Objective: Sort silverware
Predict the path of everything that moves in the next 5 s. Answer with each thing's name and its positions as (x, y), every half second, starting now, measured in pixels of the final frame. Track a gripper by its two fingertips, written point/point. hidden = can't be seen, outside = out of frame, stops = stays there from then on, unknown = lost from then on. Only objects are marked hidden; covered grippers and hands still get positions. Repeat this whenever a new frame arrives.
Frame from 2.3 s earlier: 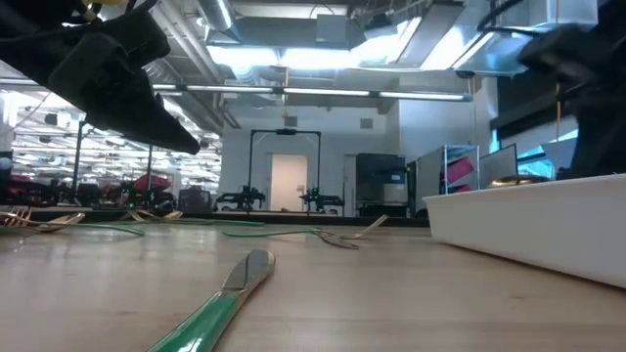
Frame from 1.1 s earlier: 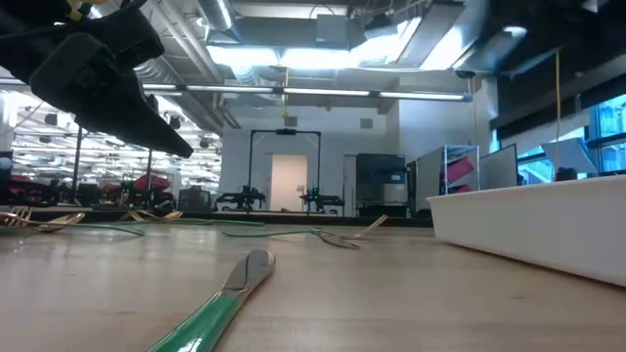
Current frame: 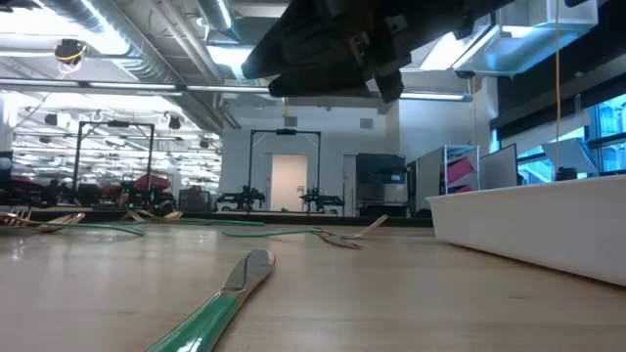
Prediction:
green-handled gold spoon: hidden hidden hidden hidden (70, 231) (70, 231) (68, 229) (66, 227) (66, 227) (70, 227) (90, 231)
robot's left gripper: outside outside outside outside (49, 212)/(34, 216) (74, 188)/(63, 189) (52, 229)/(27, 239) outside outside outside outside
robot's right gripper: (242, 69)/(267, 88) (241, 71)/(266, 90) (241, 71)/(266, 90) (242, 72)/(266, 91) (242, 73)/(267, 92) (242, 73)/(266, 92) (242, 77)/(266, 95) stops

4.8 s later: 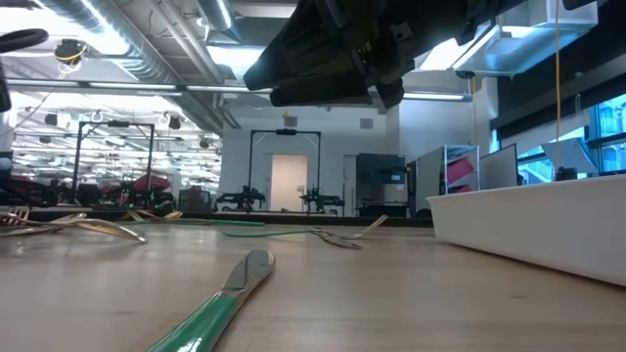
green-handled gold spoon: (76, 228) (111, 236) (119, 237) (128, 239) (130, 239) (137, 240) (128, 170) (114, 82) (103, 12) hidden hidden
robot's left gripper: outside (69, 231)/(68, 230) (131, 183)/(131, 183) (159, 195)/(159, 195) (133, 212)/(114, 215) (123, 253)/(105, 261) (122, 238)/(119, 241) (144, 158)/(143, 159) outside outside outside
robot's right gripper: (245, 82)/(269, 99) (244, 81)/(268, 99) (247, 87)/(271, 105) (245, 89)/(269, 106) (247, 91)/(271, 109) (246, 92)/(271, 110) (257, 69)/(280, 88) (264, 74)/(283, 93) outside outside outside

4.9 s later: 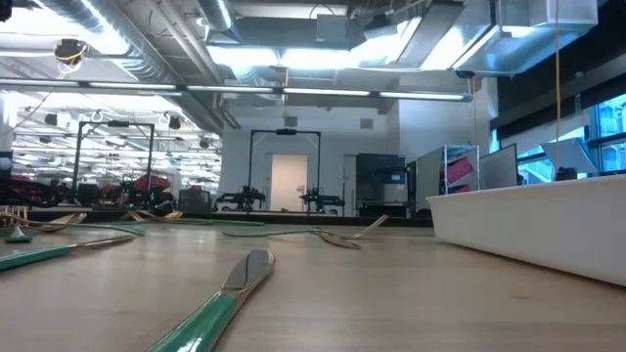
green-handled gold knife: (63, 252) (63, 252) (59, 252) (52, 253) stops
robot's left gripper: outside outside (133, 80)/(113, 70) (130, 134)/(118, 128) (130, 134)/(118, 128) (133, 125)/(121, 117) (166, 93)/(162, 77) (127, 136)/(126, 134) (70, 195)/(70, 202) (58, 207)/(63, 219) (84, 226)/(87, 227)
robot's right gripper: outside outside (546, 82)/(547, 82) (572, 191)/(574, 192) (577, 216)/(591, 218) (493, 136)/(513, 150) (258, 68)/(269, 88) (190, 122)/(209, 140) (183, 107)/(202, 128) stops

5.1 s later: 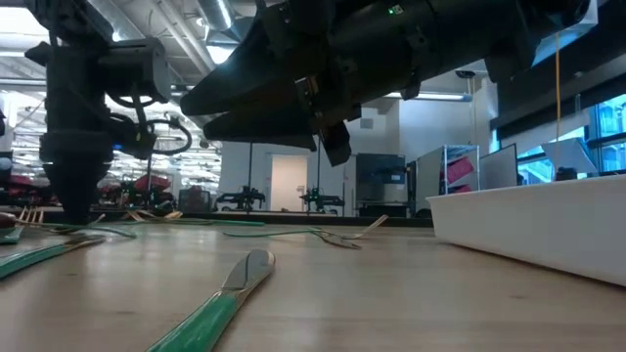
green-handled gold spoon: (53, 227) (65, 228) (90, 225) (173, 192) (207, 154) (217, 157) (341, 103) (523, 67) (577, 132) hidden hidden
green-handled gold fork: (20, 226) (22, 227) (55, 230) (61, 236) stops
robot's left gripper: (81, 226)/(80, 228) (101, 227)/(101, 227) (166, 209)/(166, 209) (233, 161)/(233, 161) (262, 110)/(262, 110) (263, 108)/(263, 107) (247, 137)/(247, 133) (235, 144)/(235, 141) (234, 134)/(234, 130) stops
robot's right gripper: (182, 106)/(203, 129) (183, 107)/(204, 130) (200, 106)/(219, 128) (226, 125)/(246, 140) (202, 146)/(221, 161) (205, 148)/(208, 150) (286, 147)/(287, 147) (522, 70)/(522, 70) outside outside (621, 200)/outside

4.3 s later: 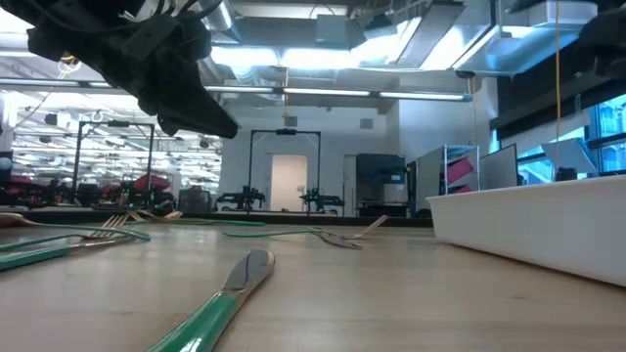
green-handled gold spoon: hidden hidden hidden hidden hidden hidden hidden hidden (100, 138) (130, 103) hidden
robot's left gripper: (234, 134)/(234, 130) (234, 134)/(234, 130) (222, 126)/(220, 122) (145, 127)/(142, 124) outside outside outside outside (119, 146)/(119, 146) (206, 68)/(206, 68) (151, 64)/(151, 64)
robot's right gripper: outside outside (500, 73)/(522, 93) (329, 80)/(346, 102) (286, 100)/(303, 118) (283, 96)/(300, 115) (283, 97)/(301, 115) (283, 88)/(300, 109) (287, 68)/(305, 93) (256, 78)/(277, 102) outside

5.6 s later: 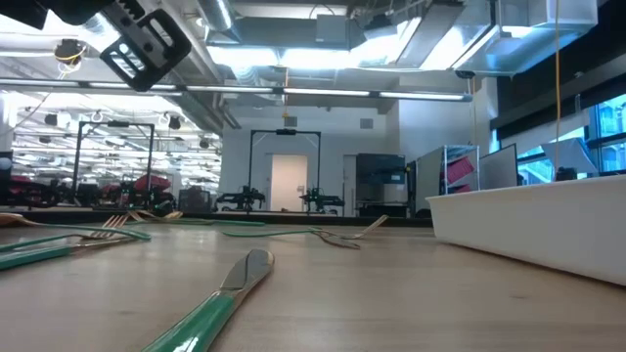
green-handled gold spoon: hidden hidden hidden (113, 127) (262, 133) (299, 141) (309, 162) (311, 166) (328, 165) (331, 88) hidden
robot's left gripper: outside outside outside (187, 59)/(151, 17) (258, 107)/(244, 92) (253, 216)/(252, 213) (265, 203)/(265, 200) (258, 213)/(258, 213) (270, 199)/(270, 199) (277, 146)/(277, 146) outside
robot's right gripper: outside outside outside (212, 11)/(212, 10) (349, 88)/(349, 88) (347, 99)/(347, 99) (356, 124)/(356, 124) (353, 123)/(353, 123) (387, 136)/(387, 128) (462, 105)/(463, 102) outside

